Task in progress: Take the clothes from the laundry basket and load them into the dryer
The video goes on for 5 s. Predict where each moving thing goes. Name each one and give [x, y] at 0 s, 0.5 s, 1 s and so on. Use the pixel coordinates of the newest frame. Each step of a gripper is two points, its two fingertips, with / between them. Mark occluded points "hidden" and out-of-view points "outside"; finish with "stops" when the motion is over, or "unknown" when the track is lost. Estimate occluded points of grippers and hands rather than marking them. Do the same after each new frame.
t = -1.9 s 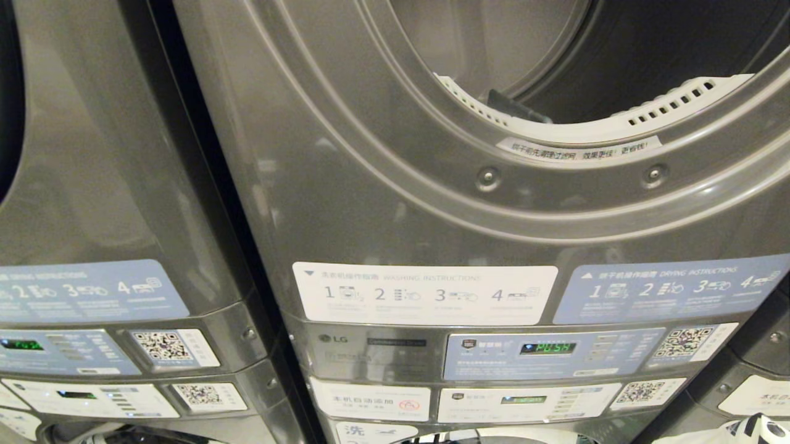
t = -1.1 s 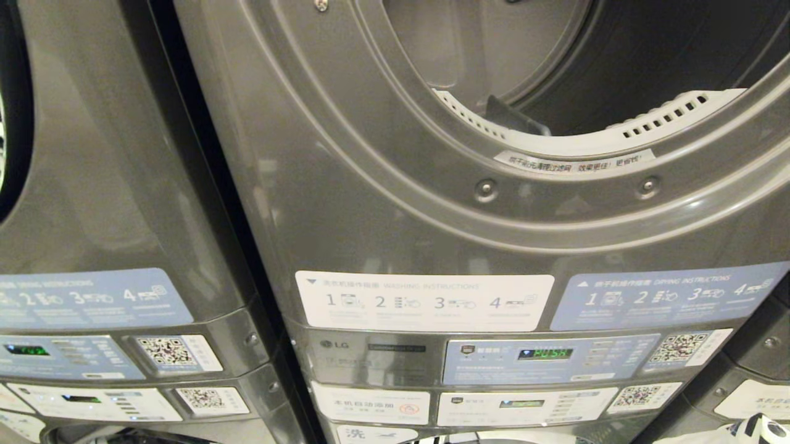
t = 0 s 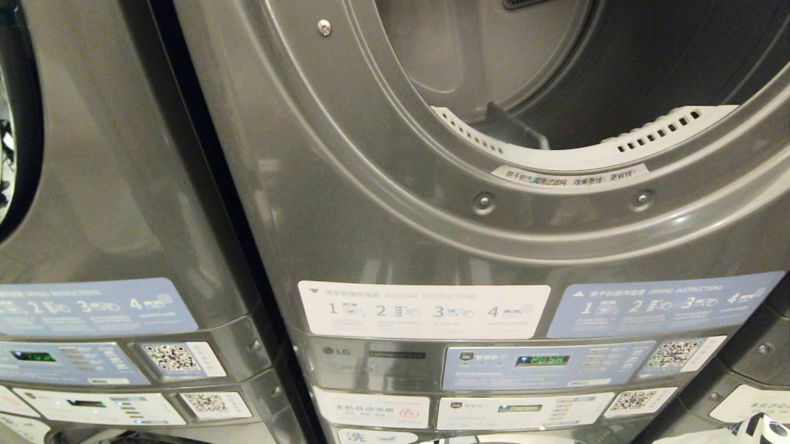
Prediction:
white garment: hidden hidden hidden hidden hidden hidden [736, 438] [742, 416] [757, 347] [725, 202] [634, 136]

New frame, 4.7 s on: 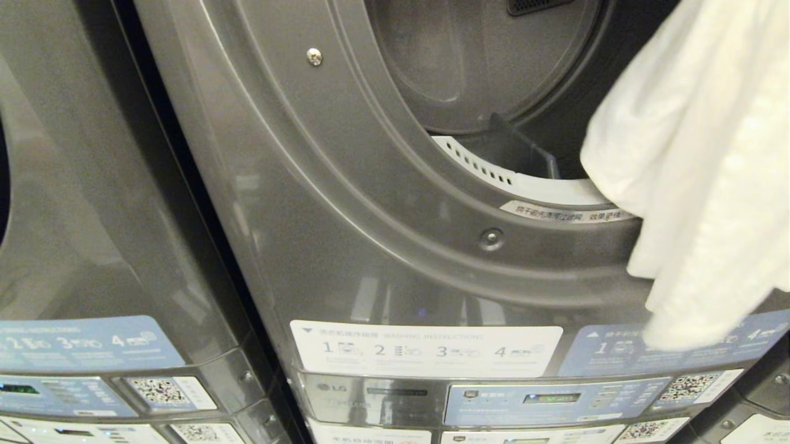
white garment: [709, 150] [596, 129] [584, 130] [590, 138] [588, 145] [588, 141] [587, 141] [579, 147] [573, 157] [578, 171] [583, 185]
right gripper: outside outside outside outside [543, 5]/[549, 0] outside outside [526, 8]/[532, 3] [521, 30]/[526, 21] [556, 74]/[563, 66] [591, 117]/[600, 111]

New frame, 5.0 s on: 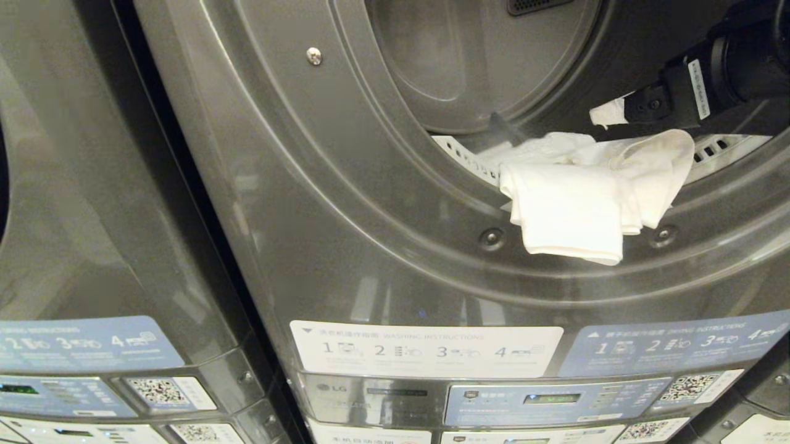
white garment: [583, 185] [580, 186] [578, 187] [575, 187] [573, 187] [571, 175] [553, 161] [543, 152] stops
right gripper: [591, 117]/[600, 111] [593, 153]/[609, 136] [595, 189]/[617, 162] [568, 204]/[588, 178] [574, 205]/[580, 195] [579, 169]/[584, 161] [514, 153]/[524, 134] [485, 113]/[497, 92] [513, 48]/[521, 39] outside [711, 221]/[718, 213]

